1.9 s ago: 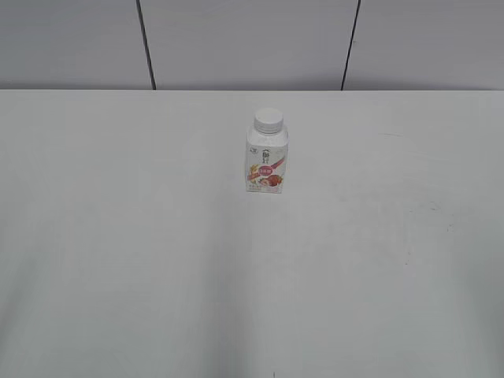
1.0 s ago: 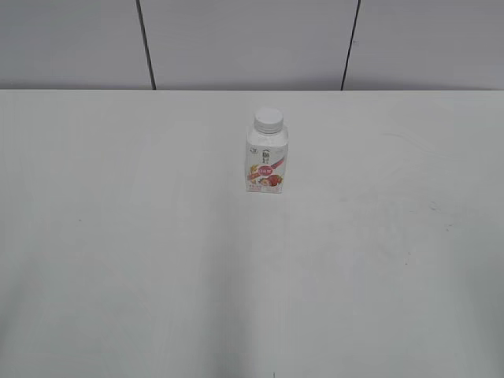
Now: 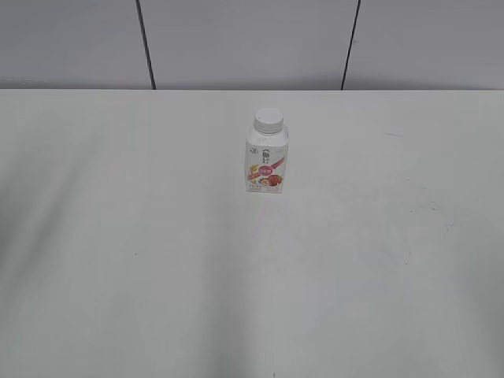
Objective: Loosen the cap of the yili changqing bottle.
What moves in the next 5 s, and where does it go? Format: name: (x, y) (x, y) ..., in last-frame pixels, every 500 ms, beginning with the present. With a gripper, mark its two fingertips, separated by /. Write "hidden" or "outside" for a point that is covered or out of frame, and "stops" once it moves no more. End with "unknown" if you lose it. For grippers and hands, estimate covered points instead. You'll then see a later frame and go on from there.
white yogurt bottle: (266, 158) (266, 158) (266, 158) (266, 158) (266, 158) (266, 158) (265, 159) (263, 165) (257, 176) (247, 196) (239, 211)
white bottle cap: (269, 120) (269, 120) (269, 120) (269, 120) (269, 120) (269, 120) (268, 121) (265, 125) (259, 135) (247, 155) (239, 171)
robot's left gripper: outside (9, 62)/(57, 81) (97, 117)/(134, 138) (179, 137)/(192, 161) (235, 140)/(241, 163) (257, 138)/(263, 160) (270, 153)/(275, 175) (271, 156)/(275, 171) (251, 174)/(255, 192) (241, 204)/(245, 223) (241, 205)/(245, 224)

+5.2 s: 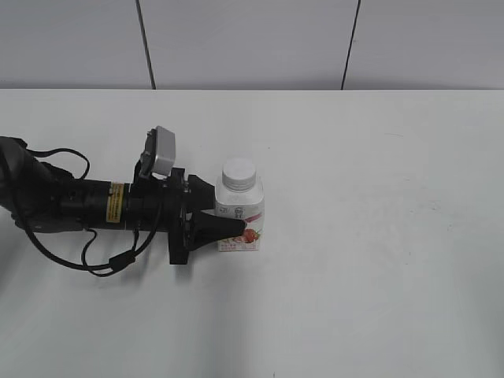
robot's right gripper: outside outside outside outside outside (484, 149)/outside (311, 116)/(355, 132) (232, 139)/(276, 144) (218, 144)/(263, 150) (212, 169)/(256, 174) (212, 183)/(256, 187)

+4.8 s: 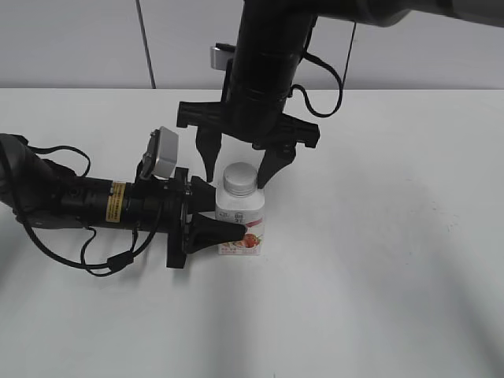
white bottle cap: (241, 178) (241, 178) (240, 178) (238, 177) (234, 174) (233, 163) hidden (357, 102) (453, 179) (485, 221) (481, 238)
robot's right gripper: (210, 177)/(255, 182) (219, 184)/(254, 187) (224, 189)/(253, 181) (238, 196)/(244, 173) (243, 192)/(235, 168) (238, 185)/(231, 161) (261, 139)/(267, 114) (333, 110)/(356, 97) (430, 181)/(459, 178) (470, 221)/(500, 225) (463, 242)/(492, 246)

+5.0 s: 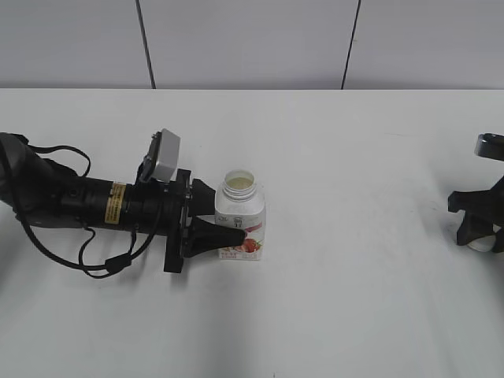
robot's left gripper: (244, 215)/(245, 237) (244, 215)/(245, 237) (243, 207)/(246, 238) (244, 192)/(247, 224) (244, 146)/(244, 182) (172, 66)/(194, 97) (4, 49)/(52, 69) outside/(42, 121) outside/(20, 161) outside/(4, 189) outside
robot's right gripper: (463, 242)/(492, 247) (458, 243)/(496, 249) (461, 227)/(500, 234) (480, 175)/outside (491, 174)/outside outside outside outside outside outside outside

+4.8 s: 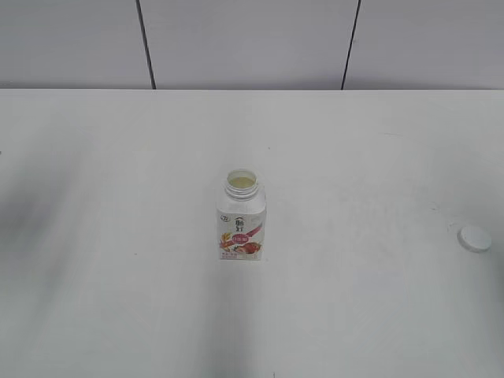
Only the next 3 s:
robot's right gripper: (383, 68)/outside outside stops

